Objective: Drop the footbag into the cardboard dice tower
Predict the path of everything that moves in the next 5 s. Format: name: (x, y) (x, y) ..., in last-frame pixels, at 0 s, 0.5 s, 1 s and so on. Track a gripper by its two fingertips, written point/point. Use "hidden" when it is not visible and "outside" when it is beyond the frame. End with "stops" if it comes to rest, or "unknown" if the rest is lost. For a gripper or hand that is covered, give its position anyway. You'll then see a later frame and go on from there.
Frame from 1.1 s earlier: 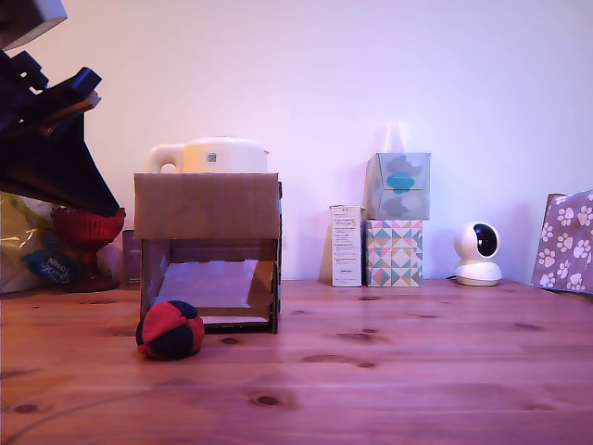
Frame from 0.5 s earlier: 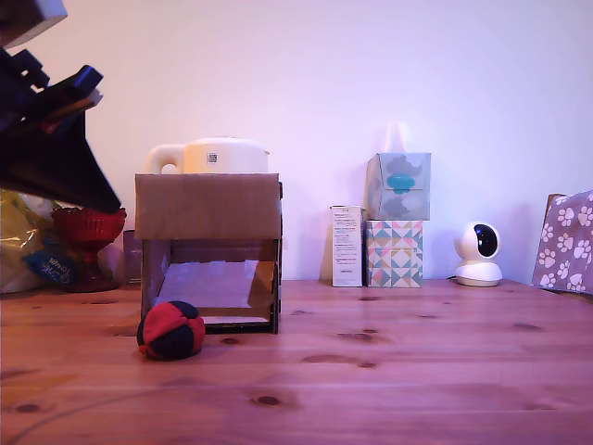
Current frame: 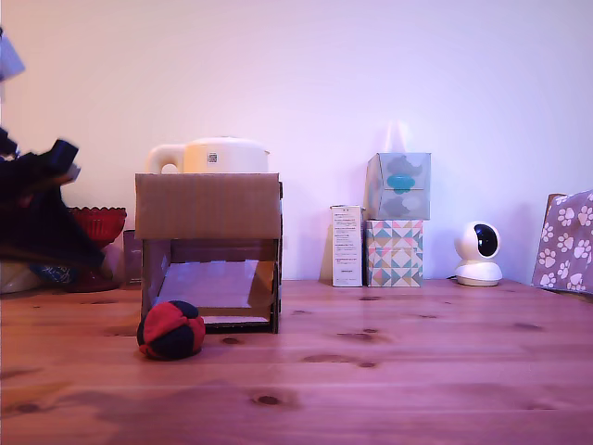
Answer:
red and black footbag: (170, 330) (170, 330) (170, 330) (170, 330) (164, 295) (152, 231) (136, 103) (171, 67) (209, 107) (200, 211) (186, 324)
black robot gripper: (100, 266)/(103, 259) (144, 232)/(116, 234) (184, 267)/(136, 267) (207, 324)/(157, 318) (191, 307)/(155, 299) (166, 250)/(143, 240) (151, 122)/(129, 113) (185, 86)/(164, 79) (221, 124)/(200, 115) (220, 143)/(198, 138) (217, 130)/(196, 133)

